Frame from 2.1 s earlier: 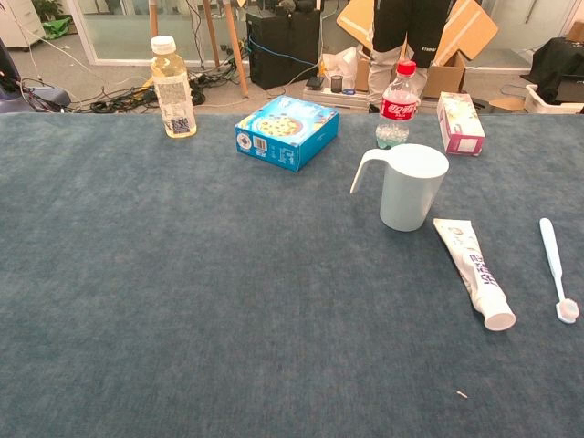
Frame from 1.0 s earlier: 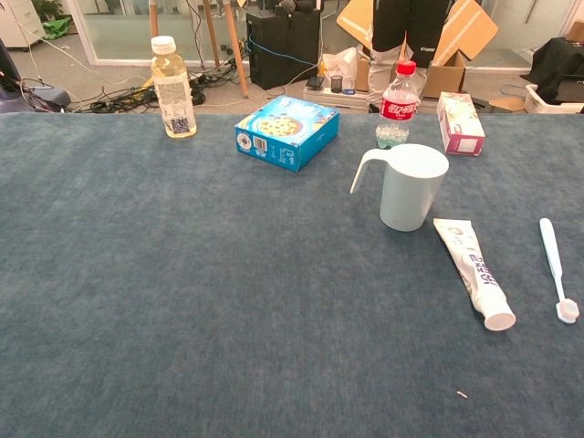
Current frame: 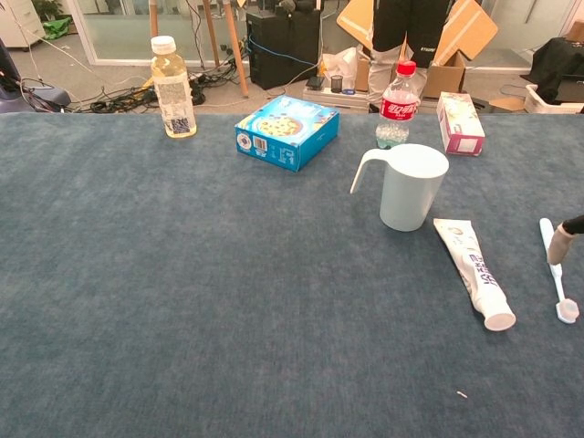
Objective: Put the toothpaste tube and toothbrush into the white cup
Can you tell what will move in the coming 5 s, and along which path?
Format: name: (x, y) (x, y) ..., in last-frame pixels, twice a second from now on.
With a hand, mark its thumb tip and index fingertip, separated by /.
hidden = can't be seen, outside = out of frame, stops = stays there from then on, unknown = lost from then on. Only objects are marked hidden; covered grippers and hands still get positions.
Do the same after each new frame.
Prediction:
white toothpaste tube: (474, 273) (474, 273) (475, 281) (480, 285) (480, 285) (480, 285) (480, 285) (480, 285) (479, 285) (471, 272) (426, 228)
right robot hand: (582, 265)/(553, 262) (549, 281)/(508, 290) (495, 287)/(455, 301) (498, 258)/(457, 251) (490, 249)/(460, 221) (477, 261)/(457, 230) (470, 273)/(454, 246) (456, 278)/(447, 254) (440, 276)/(439, 254) (438, 263)/(437, 242) (420, 216)/(422, 185)

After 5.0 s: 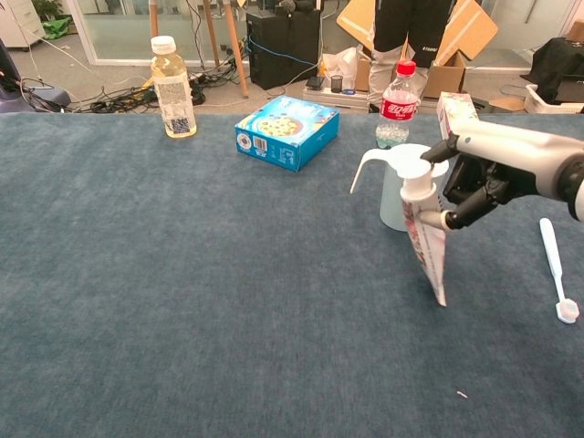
white toothpaste tube: (426, 228) (396, 124) (385, 38) (433, 29) (446, 64) (442, 101) (436, 132) (428, 158) (423, 160) (410, 160) (403, 161)
right robot hand: (420, 216)/(422, 185) (399, 112)/(401, 82) (397, 7)/(400, 0) (437, 9)/(440, 0) (450, 49)/(452, 20) (445, 87)/(447, 59) (440, 119)/(441, 92) (434, 147)/(436, 124) (428, 155)/(431, 131) (427, 152)/(428, 128) (472, 131)/(463, 110)

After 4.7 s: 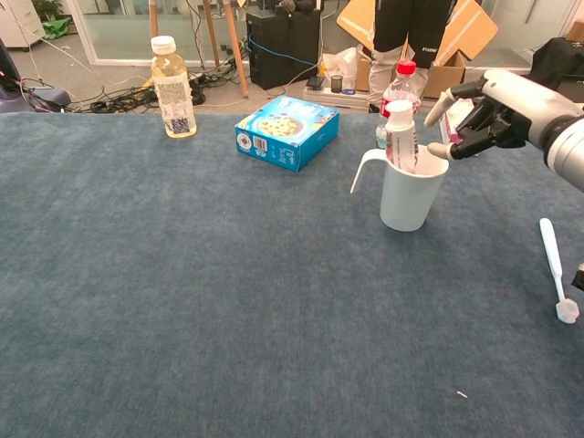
light blue toothbrush: (557, 271) (557, 271) (557, 271) (557, 271) (557, 271) (557, 271) (553, 270) (544, 268) stops
right robot hand: (429, 148)/(427, 125) (500, 120)/(487, 99) (543, 104)/(523, 84) outside outside outside (582, 306)/(551, 306) (556, 294)/(515, 295) (558, 261)/(516, 248) (576, 250)/(554, 234) (576, 255)/(562, 237)

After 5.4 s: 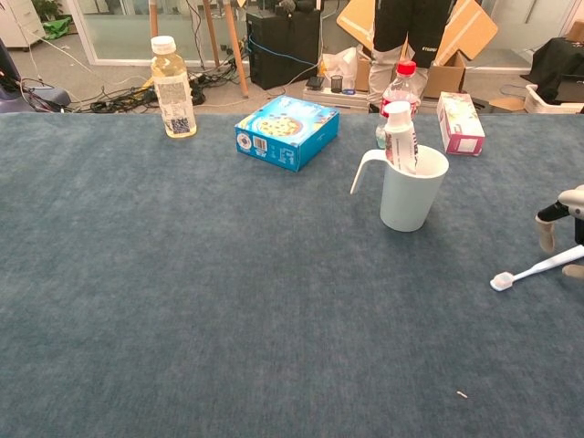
light blue toothbrush: (540, 267) (540, 267) (540, 267) (537, 265) (528, 251) (514, 212) (488, 119) (483, 71) (467, 66) (452, 79) (447, 100)
right robot hand: (564, 270)/(548, 251) (551, 277)/(537, 259) (541, 276)/(533, 262) (537, 272)/(533, 262) (531, 257)/(527, 247) (516, 218)/(513, 208) (488, 128)/(481, 119) (482, 80)/(471, 77) (466, 72)/(456, 70) (449, 84)/(441, 82) (445, 102)/(438, 100)

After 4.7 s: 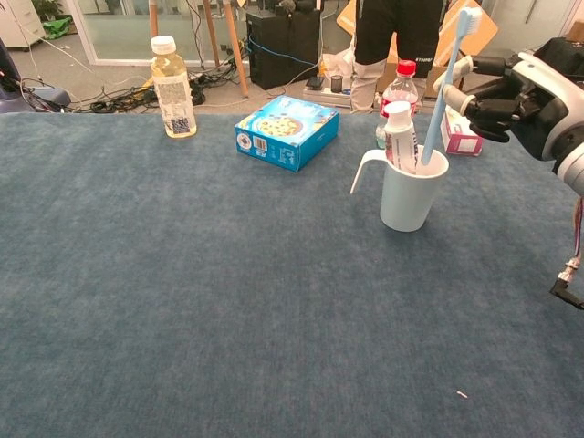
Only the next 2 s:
light blue toothbrush: (448, 85) (446, 109) (441, 151) (421, 176) (415, 177)
right robot hand: (444, 89)/(437, 88) (446, 110)/(439, 108) (453, 108)/(447, 102) (480, 81)/(478, 75) outside

